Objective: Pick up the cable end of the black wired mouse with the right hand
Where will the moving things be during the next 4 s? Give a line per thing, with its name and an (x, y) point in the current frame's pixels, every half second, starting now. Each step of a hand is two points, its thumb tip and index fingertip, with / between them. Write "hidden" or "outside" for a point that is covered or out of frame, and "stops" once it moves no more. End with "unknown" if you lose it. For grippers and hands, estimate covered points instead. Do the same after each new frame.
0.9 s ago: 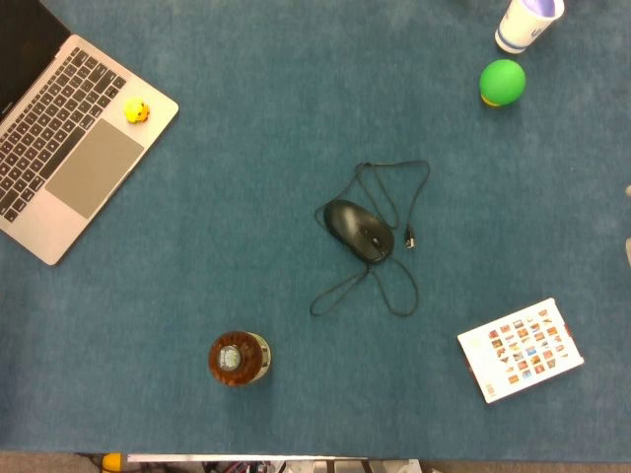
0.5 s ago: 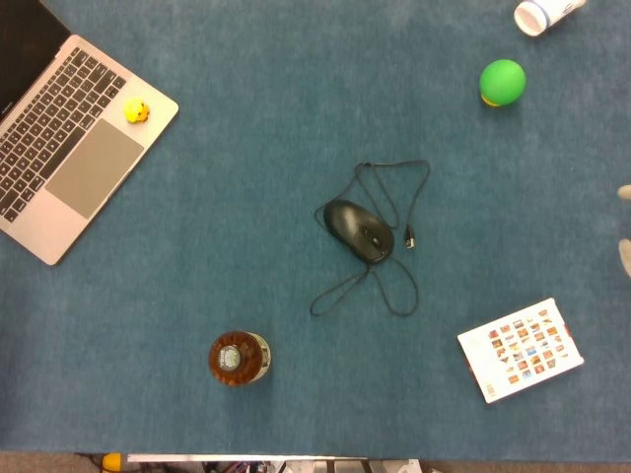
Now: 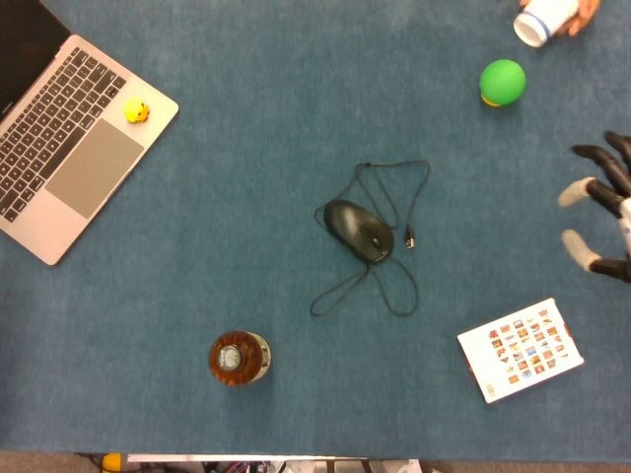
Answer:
black mouse cable end with USB plug: (409, 236) (409, 236) (409, 236) (409, 236) (409, 236) (408, 236) (405, 235) (398, 219) (378, 190)
white paper cup with purple contents: (546, 16) (551, 33) stops
white five-fingered robot hand: (566, 235)/(561, 202) (485, 226)/(478, 193) (446, 239)/(432, 213) (423, 246)/(409, 225) (414, 247)/(404, 229) (410, 246)/(403, 232) (406, 242)/(400, 230) (398, 225)/(393, 214) (378, 197)/(377, 185)
human hand: (523, 4)/(562, 31) (525, 26)/(567, 30) outside outside outside outside outside outside outside

